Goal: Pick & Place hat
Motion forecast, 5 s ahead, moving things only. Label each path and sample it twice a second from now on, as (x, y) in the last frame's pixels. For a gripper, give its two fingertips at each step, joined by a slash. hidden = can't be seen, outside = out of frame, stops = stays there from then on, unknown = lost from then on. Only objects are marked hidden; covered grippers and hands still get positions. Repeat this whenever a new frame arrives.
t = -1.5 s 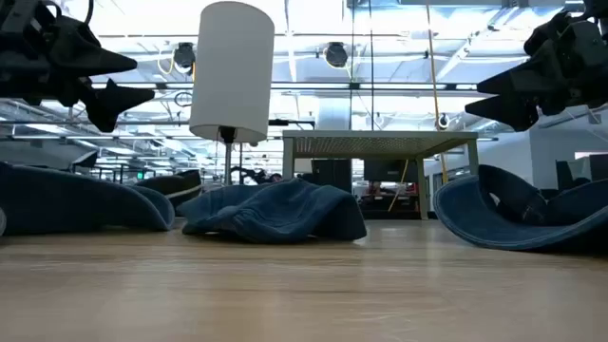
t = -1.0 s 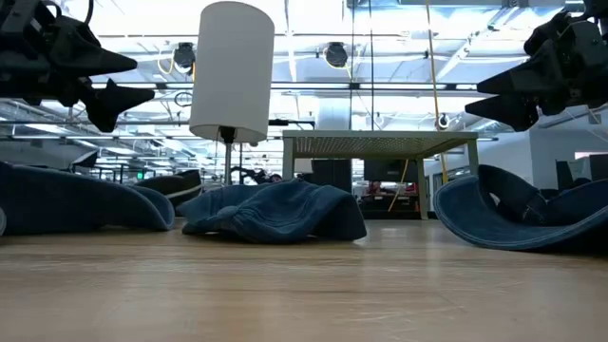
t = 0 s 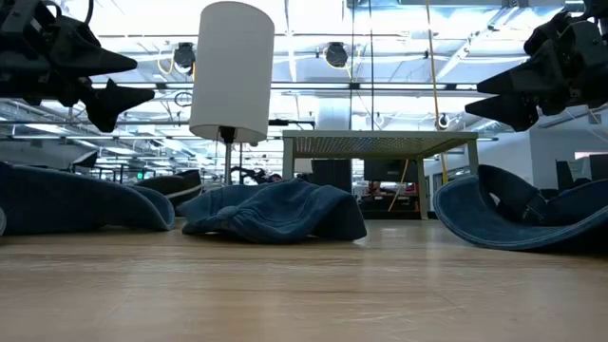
robot's right gripper: (471, 98)/(463, 117) (467, 64)/(459, 90) (466, 36)/(459, 67) outside/(450, 22) outside outside outside outside outside outside outside

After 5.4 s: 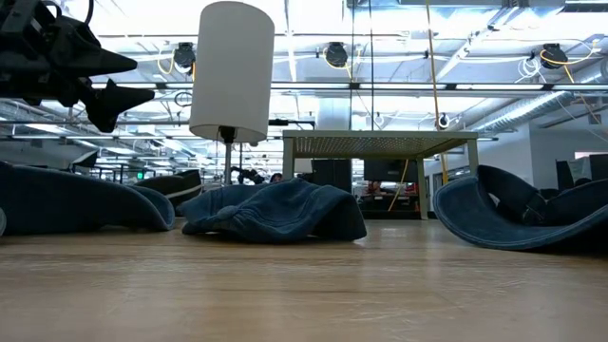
robot's left gripper: (155, 96)/(139, 67) (155, 96)/(139, 67) (155, 96)/(139, 67) (155, 96)/(139, 67) (155, 96)/(139, 67) (152, 66)/(129, 29) outside outside outside outside outside

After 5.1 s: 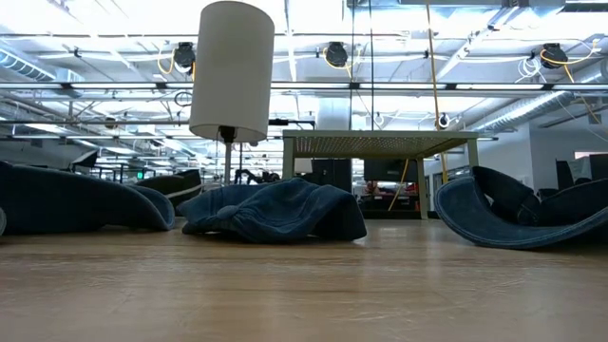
dark green cap: hidden hidden hidden hidden hidden hidden hidden hidden hidden (330, 46) (324, 70)
robot's right gripper: outside outside outside outside outside outside outside outside outside (345, 4)/(344, 6) (330, 27)/(330, 28)

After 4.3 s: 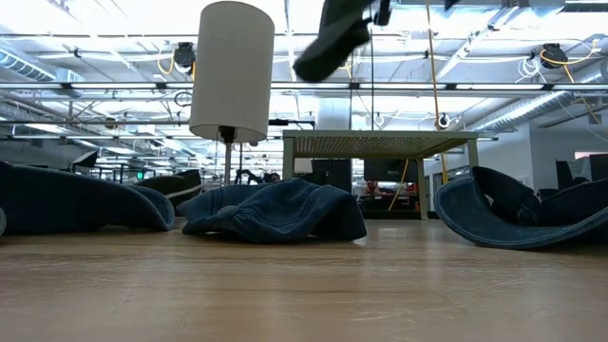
dark green cap: (333, 36) (326, 60) (320, 84) (314, 108) (321, 112) (327, 116) stops
robot's left gripper: outside outside outside outside outside outside outside (122, 23)/outside (134, 81)/(162, 73) (122, 159)/(150, 158) (141, 188)/(166, 189)
robot's right gripper: outside (330, 27)/(330, 29) (333, 40)/(333, 42) (345, 77)/(345, 78) (358, 85)/(359, 87) (363, 88)/(375, 105) (396, 37)/(407, 57) outside outside outside outside

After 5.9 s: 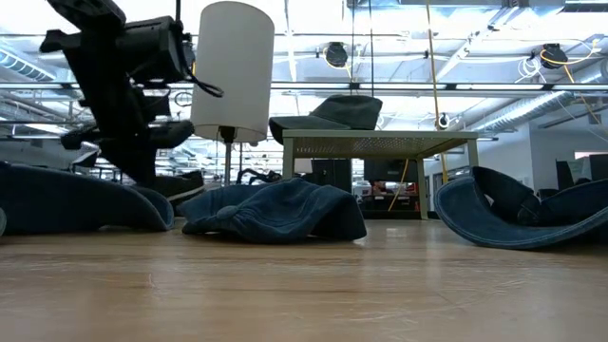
dark green cap: (164, 194) (155, 160) (145, 125) (162, 75) hidden hidden hidden hidden hidden hidden hidden
robot's left gripper: (155, 186)/(156, 186) (147, 147)/(147, 147) (136, 84)/(136, 84) (128, 1)/(128, 1) outside outside outside outside outside outside outside

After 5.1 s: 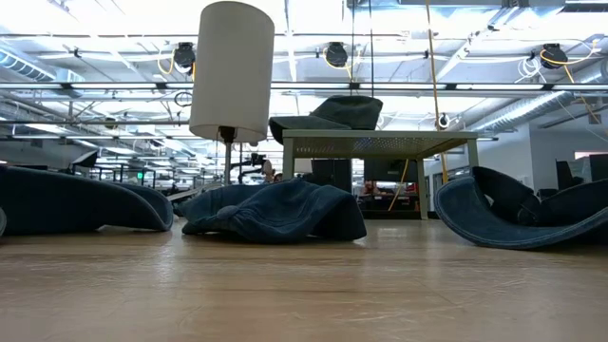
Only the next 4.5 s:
dark green cap: hidden hidden (300, 21) (315, 41) (328, 65) (332, 83) (332, 98) (332, 105) stops
robot's right gripper: outside outside outside outside (325, 18)/(326, 20) (337, 44)/(337, 46) (347, 75)/(348, 76) (349, 90)/(355, 96) (370, 78)/(387, 92) (392, 3)/(403, 22)

